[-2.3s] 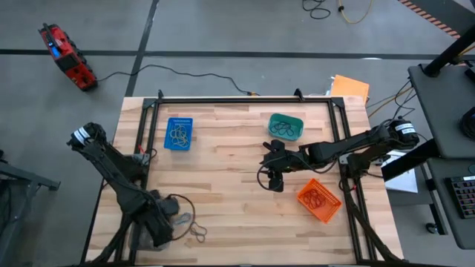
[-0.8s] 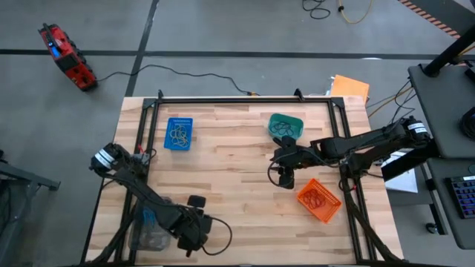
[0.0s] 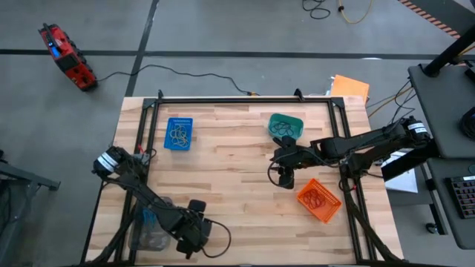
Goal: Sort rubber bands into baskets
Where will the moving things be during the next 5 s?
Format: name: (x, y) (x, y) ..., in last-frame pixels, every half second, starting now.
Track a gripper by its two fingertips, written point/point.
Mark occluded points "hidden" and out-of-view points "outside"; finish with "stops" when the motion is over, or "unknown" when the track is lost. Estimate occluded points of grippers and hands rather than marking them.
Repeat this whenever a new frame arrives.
dark gray rubber band: hidden hidden hidden (207, 216) (207, 216) (207, 216) (207, 216) (207, 216) (206, 214) (213, 202) (221, 188)
robot's left gripper: (201, 224)/(198, 233) (200, 227)/(199, 228) (208, 210)/(208, 210) (210, 197)/(210, 197) (203, 214)/(203, 220) (207, 213)/(207, 226) (206, 210)/(206, 223) (205, 212)/(205, 217) (204, 215)/(204, 215) (210, 203)/(210, 203) (219, 191)/(219, 191)
robot's right gripper: (270, 168)/(270, 161) (270, 168)/(270, 161) (270, 168)/(270, 162) (262, 169)/(262, 163) (262, 169)/(262, 163) (262, 169)/(262, 163) (262, 169)/(262, 163) (262, 169)/(262, 163) (262, 169)/(262, 163) (260, 169)/(260, 162) (249, 175)/(249, 168)

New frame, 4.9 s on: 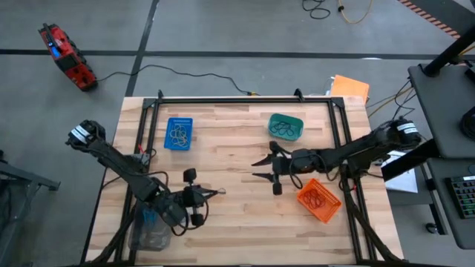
dark gray rubber band: (220, 191) (226, 176) (228, 171) (231, 172) (232, 172) (232, 172) (234, 171) (235, 171) (238, 163) (244, 150) hidden
robot's left gripper: (216, 192)/(216, 192) (226, 177)/(226, 177) (227, 173)/(227, 173) (228, 172)/(228, 172) (229, 172)/(229, 172) (229, 172)/(229, 172) (230, 172)/(230, 172) (231, 171)/(231, 171) (230, 170)/(231, 173) (221, 164)/(226, 176) (215, 162)/(220, 175)
robot's right gripper: (252, 173)/(252, 166) (237, 183)/(236, 176) (229, 179)/(229, 169) (227, 184)/(226, 171) (227, 184)/(226, 172) (227, 184)/(226, 171) (223, 182)/(222, 170) (223, 178)/(222, 172) (223, 175)/(223, 175) (231, 163)/(231, 163) (253, 137)/(253, 137)

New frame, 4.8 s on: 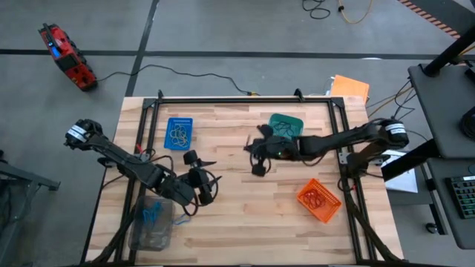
dark gray rubber band: (248, 142) hidden hidden hidden hidden hidden hidden hidden hidden hidden (283, 128)
robot's left gripper: (217, 163)/(221, 175) (215, 162)/(220, 174) (215, 162)/(220, 174) (215, 162)/(220, 175) (209, 196)/(210, 208) (189, 214)/(190, 226) (186, 212)/(188, 222) (191, 216)/(191, 216) (198, 212)/(198, 212) (181, 220)/(181, 220) (163, 226)/(163, 226)
robot's right gripper: (243, 149)/(243, 149) (266, 122)/(266, 122) (283, 120)/(284, 120) (279, 125)/(282, 120) (270, 132)/(274, 126) (263, 153)/(264, 145) (263, 155)/(264, 147) (263, 155)/(264, 147) (262, 155)/(264, 147) (261, 155)/(262, 147) (256, 157)/(257, 149)

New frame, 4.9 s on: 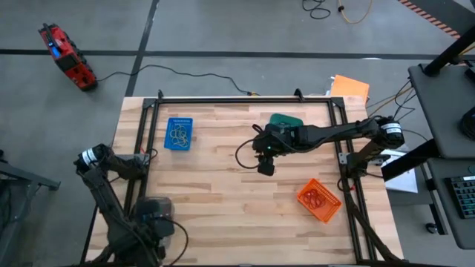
robot's left gripper: (161, 225)/(161, 225) (157, 215)/(157, 215) (157, 211)/(158, 216) (158, 210)/(160, 217) (188, 228)/(188, 236) (209, 190)/(211, 197) (227, 197)/(226, 205) (213, 180)/(212, 188) (195, 165)/(195, 173) (187, 158)/(187, 165) (176, 141)/(178, 148)
robot's right gripper: (255, 156)/(257, 148) (256, 158)/(257, 150) (256, 158)/(257, 150) (256, 159)/(257, 151) (251, 162)/(251, 154) (242, 167)/(241, 158) (243, 166)/(242, 157) (256, 164)/(256, 154) (271, 159)/(271, 150) (286, 157)/(286, 147) (302, 155)/(302, 146)

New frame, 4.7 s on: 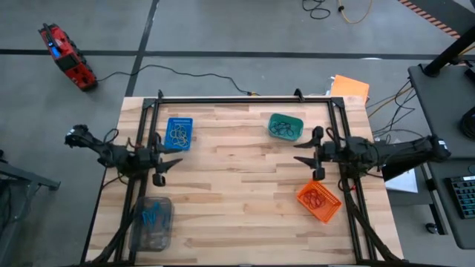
robot's left gripper: (182, 152)/(182, 159) (177, 143)/(179, 149) stops
robot's right gripper: (294, 156)/(294, 147) (305, 156)/(305, 147) (301, 159)/(301, 150) (298, 163)/(298, 155) stops

